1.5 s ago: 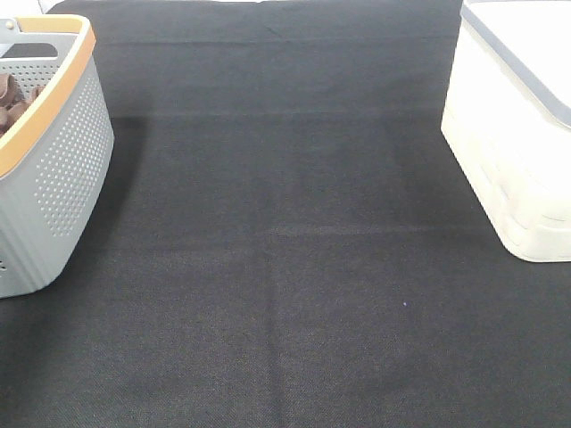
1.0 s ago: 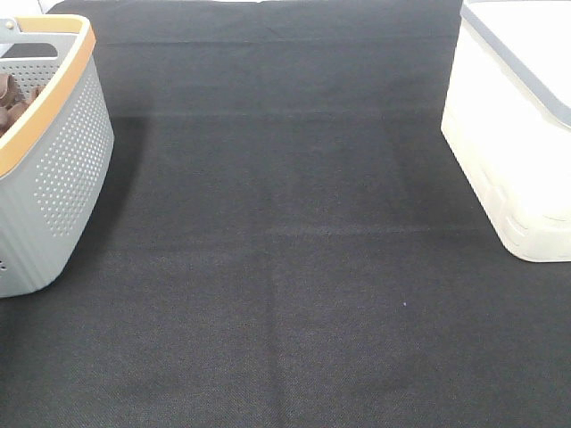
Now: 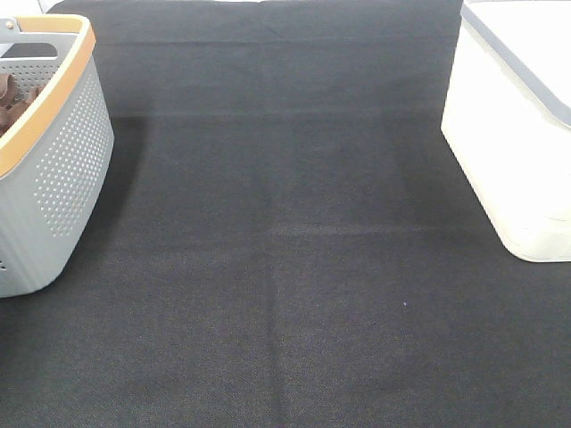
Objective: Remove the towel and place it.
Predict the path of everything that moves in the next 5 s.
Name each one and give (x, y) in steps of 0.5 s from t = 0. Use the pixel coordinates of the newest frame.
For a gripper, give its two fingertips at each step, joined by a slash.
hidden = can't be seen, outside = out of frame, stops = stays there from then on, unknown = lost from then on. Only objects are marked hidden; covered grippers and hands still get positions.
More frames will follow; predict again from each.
brown towel: (9, 111) (9, 111) (9, 111) (9, 111) (9, 111) (9, 111) (9, 111) (9, 110) (9, 106) (17, 76) (54, 39)

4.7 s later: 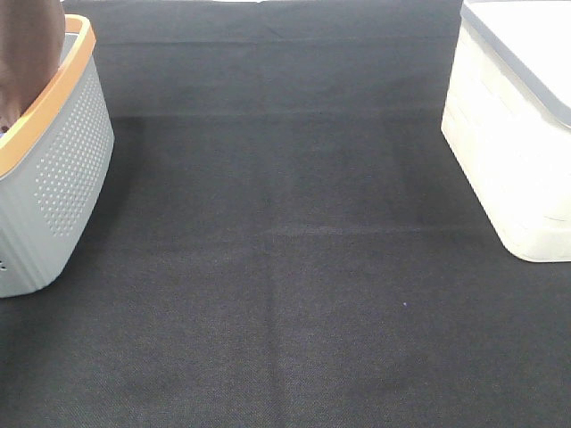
brown towel: (25, 49) (90, 32) (312, 45) (330, 53) (348, 61) (316, 50) (280, 51) (277, 54) (285, 55) (277, 50) (251, 52)
right gripper: outside outside outside outside (278, 16)/(299, 2) (284, 9)/(297, 0) (299, 5)/(305, 0) (310, 4)/(312, 0) stops

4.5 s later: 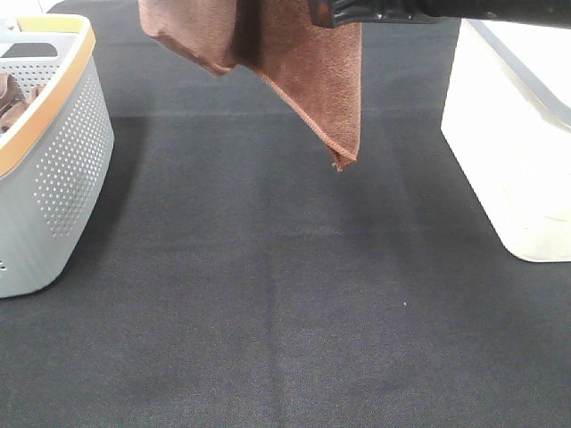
brown towel: (277, 50) (249, 52) (213, 52) (185, 72) (175, 100) (240, 126) (268, 111) (297, 81) (302, 80) (289, 95) (290, 123)
left gripper: outside outside outside outside outside outside outside outside outside (176, 45)/(183, 47) (176, 81)/(183, 84)
right gripper: (310, 4)/(312, 0) (310, 4)/(312, 0) (310, 4)/(312, 0) (284, 26)/(288, 20) (263, 67)/(268, 58) (337, 148)/(343, 141) outside outside outside (396, 49)/(403, 49) (401, 98)/(408, 97)

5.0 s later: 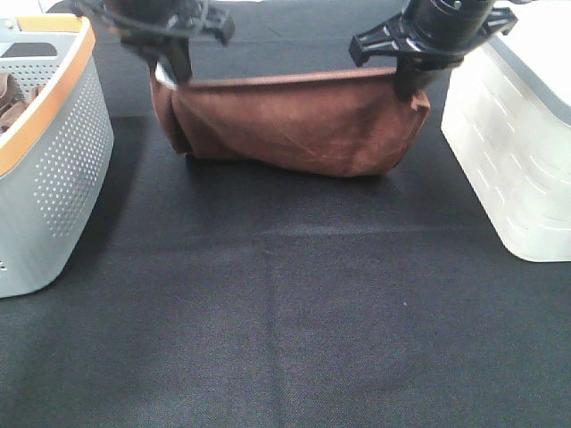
brown towel: (290, 123) (290, 169) (282, 200) (285, 228) (293, 252) (296, 264) (294, 264) (294, 268) stops
left gripper: (176, 81)/(183, 84) (177, 180)/(184, 183) (169, 241)/(176, 244) (159, 301)/(166, 304) (163, 318)/(171, 322) (146, 323)/(154, 327) (125, 325)/(132, 329) (93, 311)/(134, 341) (70, 313)/(134, 360) (74, 303)/(132, 346) (84, 198)/(142, 232)
right gripper: (401, 98)/(408, 97) (400, 151)/(408, 150) (399, 209)/(407, 208) (426, 240)/(434, 239) (423, 254)/(461, 245) (417, 260)/(474, 245) (417, 257)/(474, 242) stops

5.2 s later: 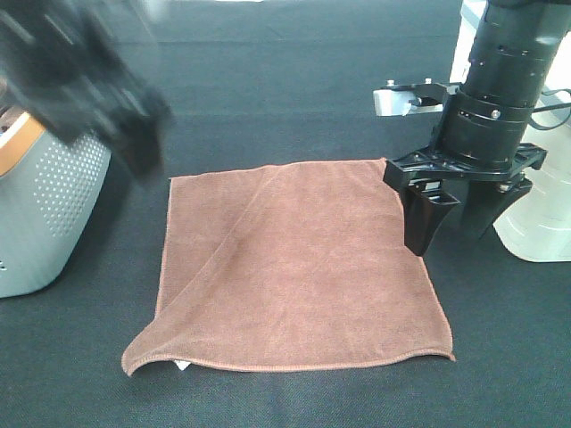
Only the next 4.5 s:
right gripper: (417, 255)/(476, 239) (427, 217)/(486, 205) (507, 243)/(569, 227) outside outside outside outside outside outside outside

